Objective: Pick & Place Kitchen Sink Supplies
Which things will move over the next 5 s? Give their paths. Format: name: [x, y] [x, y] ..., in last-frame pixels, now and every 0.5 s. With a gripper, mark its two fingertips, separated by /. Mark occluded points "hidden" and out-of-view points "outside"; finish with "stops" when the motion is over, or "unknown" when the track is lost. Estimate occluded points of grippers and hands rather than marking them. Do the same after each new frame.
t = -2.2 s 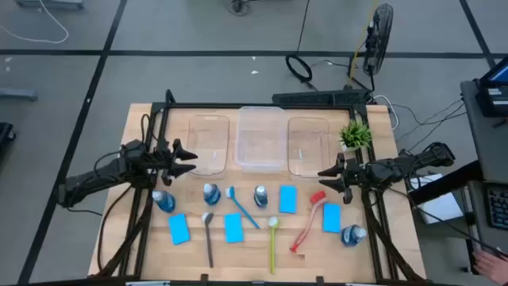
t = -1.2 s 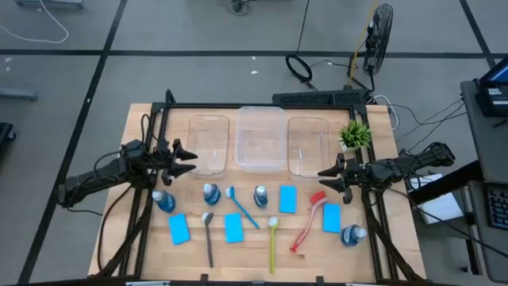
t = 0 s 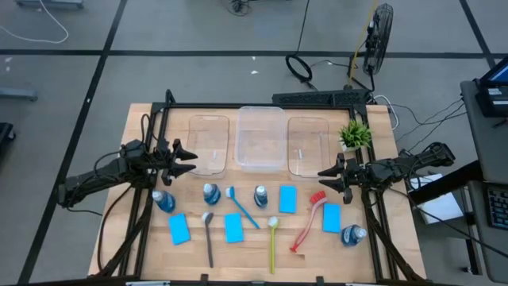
robot's right gripper: [319, 181]/[318, 174] [320, 177]/[319, 171] [320, 177]/[319, 172] [321, 177]/[319, 171] [324, 173]/[322, 168] [327, 170]/[325, 165] [335, 166]/[332, 159] [320, 173]/[318, 166] [323, 189]/[321, 183] [338, 210]/[338, 207] [351, 212]/[353, 211]

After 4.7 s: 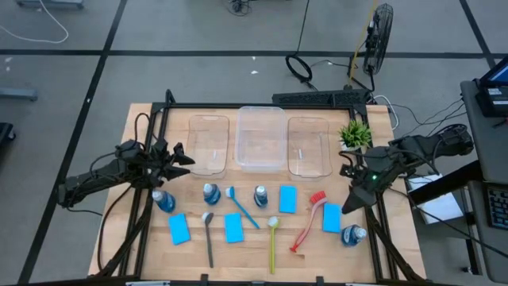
robot's right gripper: [343, 213]/[343, 211] [352, 211]/[354, 210] [346, 205]/[348, 204] [344, 204]/[347, 203] [343, 197]/[345, 197] [354, 207]/[357, 204] [364, 221]/[368, 217] [369, 232]/[375, 229] [363, 233]/[369, 232] stops

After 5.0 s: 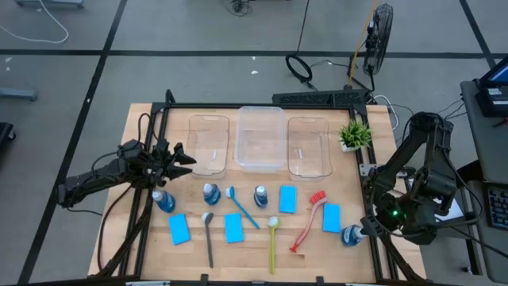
robot's right gripper: [362, 234]/[367, 231] [362, 240]/[366, 237] [362, 239]/[367, 237] [369, 252]/[375, 251] [368, 253]/[374, 251] [364, 245]/[376, 241] [357, 236]/[370, 232] [355, 235]/[369, 231] stops

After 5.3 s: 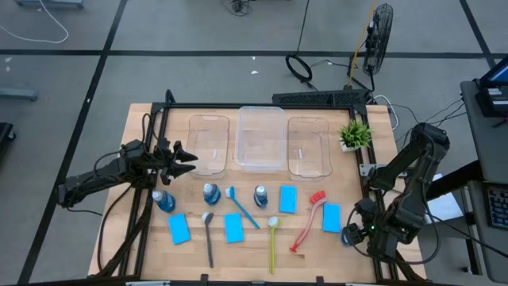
blue dish soap bottle: [353, 235] [352, 234] [351, 234] [349, 233] [341, 220] [333, 207] [325, 194] [322, 168] [321, 145] [321, 137] [320, 133]
robot's right gripper: [353, 233]/[367, 228] [346, 240]/[359, 236] [346, 232]/[358, 229] [348, 233]/[355, 230] [353, 233]/[360, 231] [341, 216]/[345, 214] [330, 193]/[332, 190] [323, 166]/[326, 164] [324, 145]/[328, 143] [321, 135]/[327, 134] [318, 129]/[324, 129]

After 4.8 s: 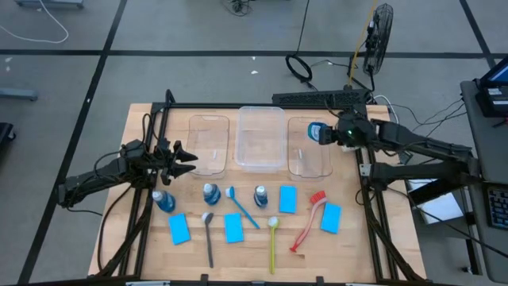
robot's right gripper: [319, 131]/[326, 131] [317, 127]/[324, 128] [314, 132]/[320, 133] [316, 130]/[322, 131] [315, 129]/[322, 130] [314, 131]/[322, 132] [311, 129]/[320, 130] [311, 127]/[320, 128] [315, 121]/[323, 123] [316, 121]/[322, 121] [315, 131]/[320, 129]

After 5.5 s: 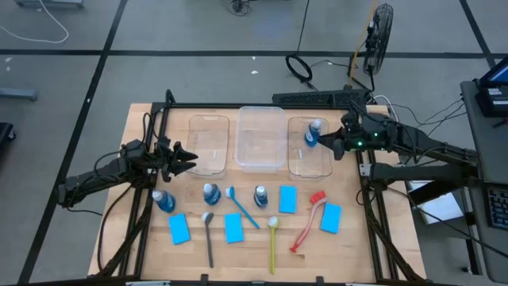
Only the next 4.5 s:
robot's left gripper: [198, 157]/[195, 165] [198, 157]/[195, 165] [196, 154]/[193, 162] [195, 151]/[192, 159] [182, 141]/[181, 150] [189, 144]/[190, 152] [176, 163]/[179, 169] [154, 181]/[161, 183] [146, 184]/[155, 185] [147, 189]/[157, 193]
robot's right gripper: [317, 140]/[318, 138] [317, 151]/[317, 151] [319, 157]/[319, 157] [323, 160]/[322, 160] [329, 156]/[329, 156] [326, 159]/[326, 159] [321, 161]/[321, 161] stops

